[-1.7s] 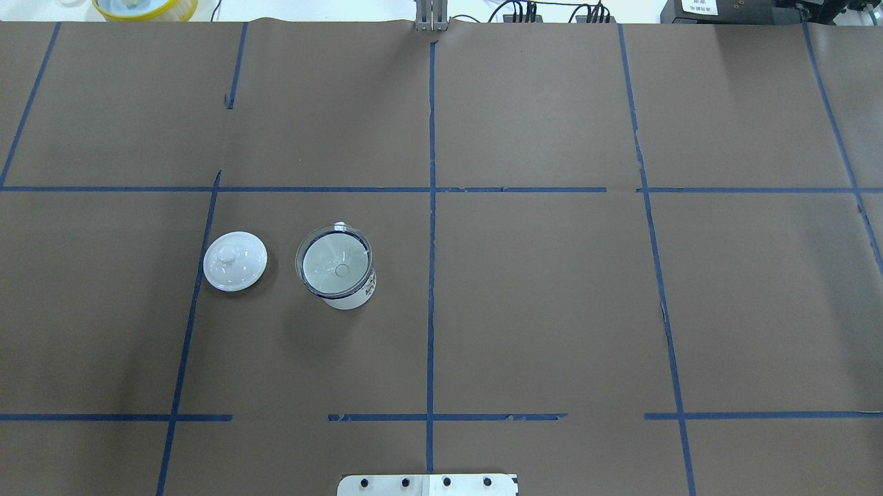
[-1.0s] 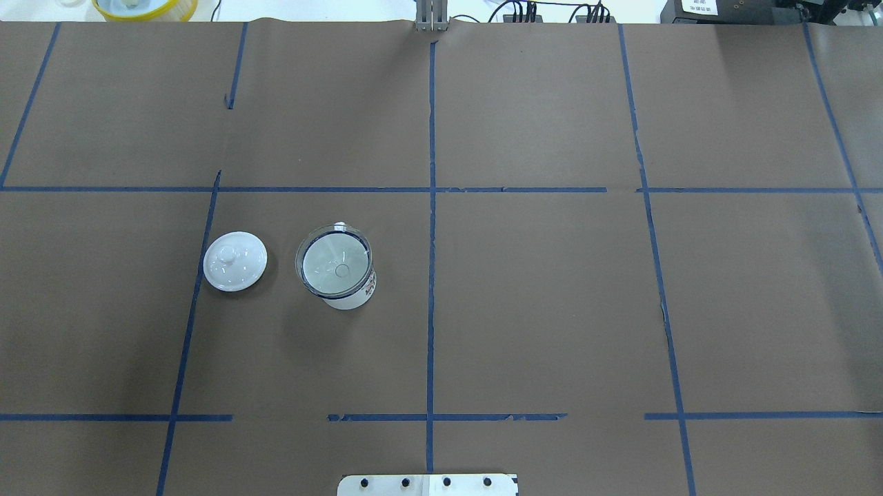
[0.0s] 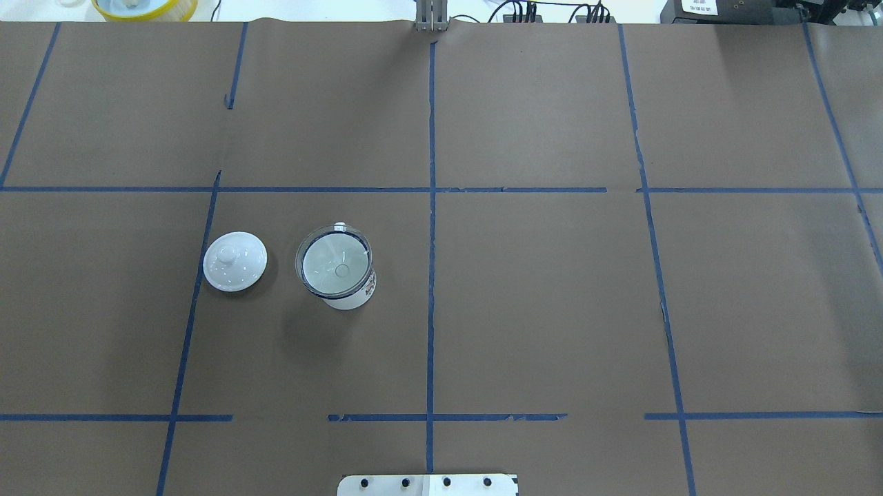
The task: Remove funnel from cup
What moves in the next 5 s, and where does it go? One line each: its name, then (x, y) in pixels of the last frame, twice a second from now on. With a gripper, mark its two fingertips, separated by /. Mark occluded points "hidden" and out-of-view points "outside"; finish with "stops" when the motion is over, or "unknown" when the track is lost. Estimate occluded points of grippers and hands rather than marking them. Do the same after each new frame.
clear glass funnel: (334, 262) (334, 262) (334, 262) (334, 262) (334, 262) (334, 262) (334, 262) (334, 263) (335, 264) (327, 263) (296, 245)
robot's left gripper: outside (88, 113)/(152, 111) (202, 168)/(266, 157) (262, 200)/(326, 188) (315, 218)/(376, 209) (338, 247)/(391, 243) (354, 265)/(387, 263) (358, 265)/(386, 264) (365, 263)/(379, 263) (361, 264)/(363, 263) (343, 255)/(346, 255)

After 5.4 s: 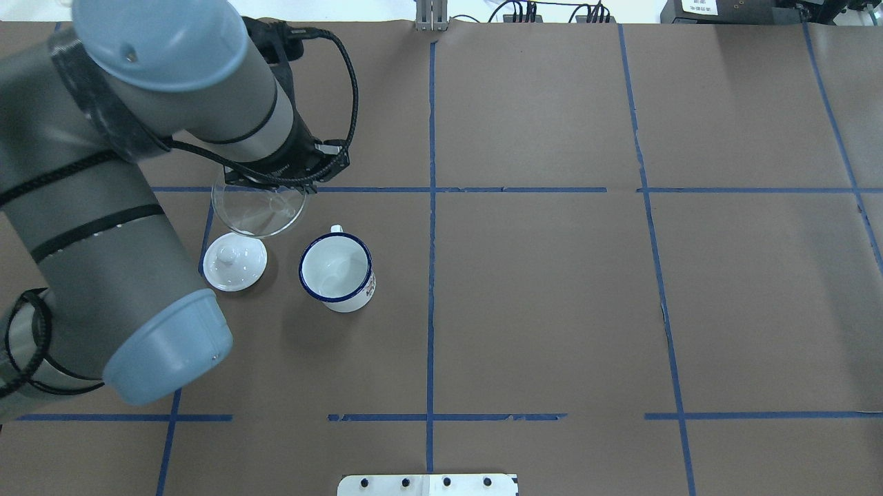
clear glass funnel: (258, 193) (267, 133) (271, 102) (274, 110) (278, 125) (279, 132) stops
robot's left gripper: (310, 188)/(313, 187) (305, 107)/(308, 105) (296, 68)/(298, 66) (290, 79)/(291, 77) (288, 97)/(289, 95) (287, 106)/(288, 104) (282, 117)/(289, 99) (278, 127)/(300, 89) (234, 152)/(267, 120) (182, 185)/(228, 166) (186, 210)/(237, 201)

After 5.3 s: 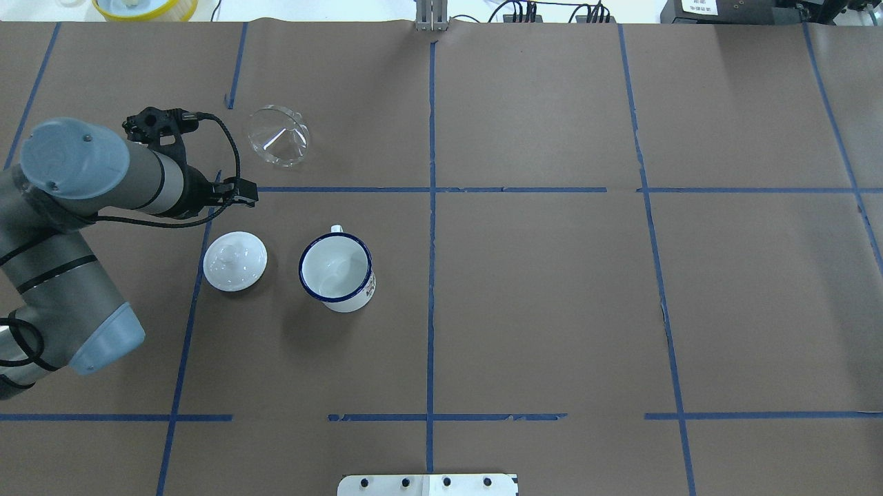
white round lid: (235, 260) (235, 260) (235, 260) (235, 260) (235, 260) (235, 260) (234, 259) (224, 250) (228, 244) (286, 252) (319, 259)
robot's left gripper: (199, 209)/(250, 201) (198, 212)/(250, 207) (202, 232)/(254, 228) (203, 242)/(250, 238) (206, 251)/(246, 248) (213, 257)/(248, 255) (222, 258)/(243, 257) (214, 253)/(235, 251) (200, 237)/(226, 234) (271, 246)/(295, 241) (314, 258)/(337, 253)

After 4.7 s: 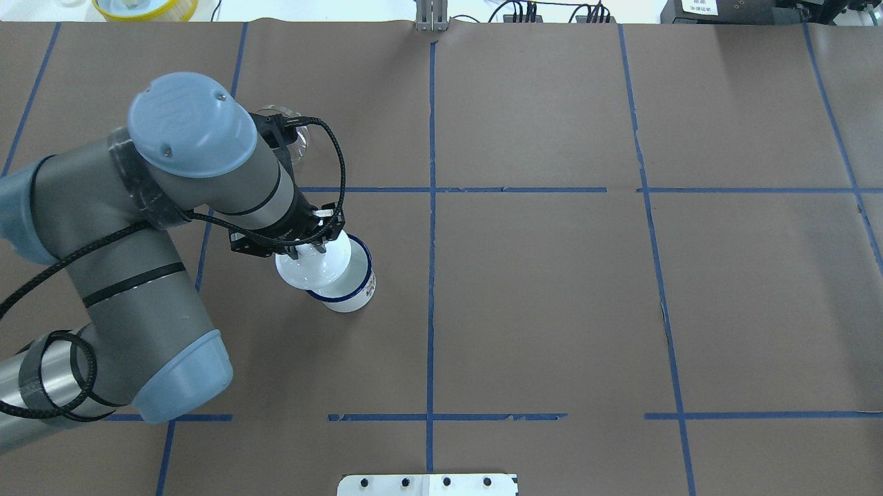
white round lid: (313, 255) (325, 262) (335, 269) stops
robot's left gripper: (297, 251)/(320, 246) (321, 264)/(343, 259) (322, 268)/(344, 263) (323, 267)/(345, 262) (323, 267)/(345, 262) (322, 267)/(344, 262) (324, 265)/(346, 260) (323, 266)/(345, 261) (322, 266)/(344, 261) (321, 265)/(345, 260) (302, 265)/(360, 251)

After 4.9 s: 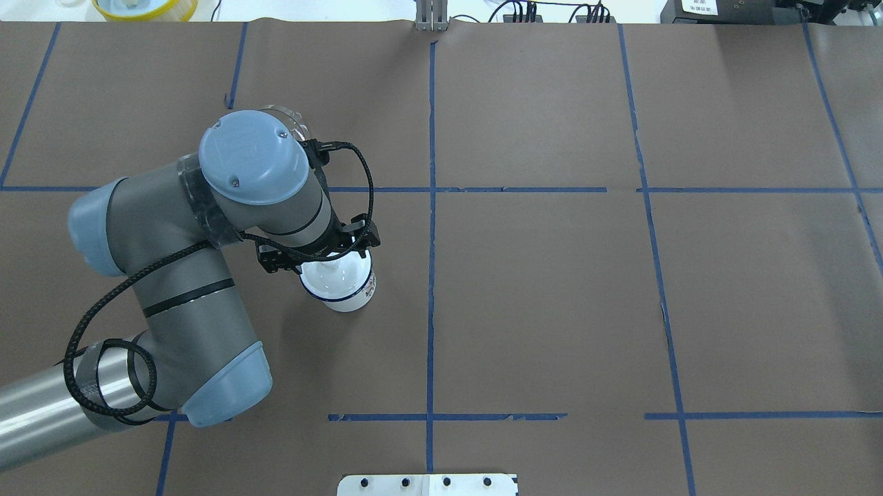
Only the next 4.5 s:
robot's left gripper: (305, 266)/(359, 253) (292, 244)/(352, 230) (218, 164)/(283, 160) (69, 95)/(133, 107) outside outside outside stops

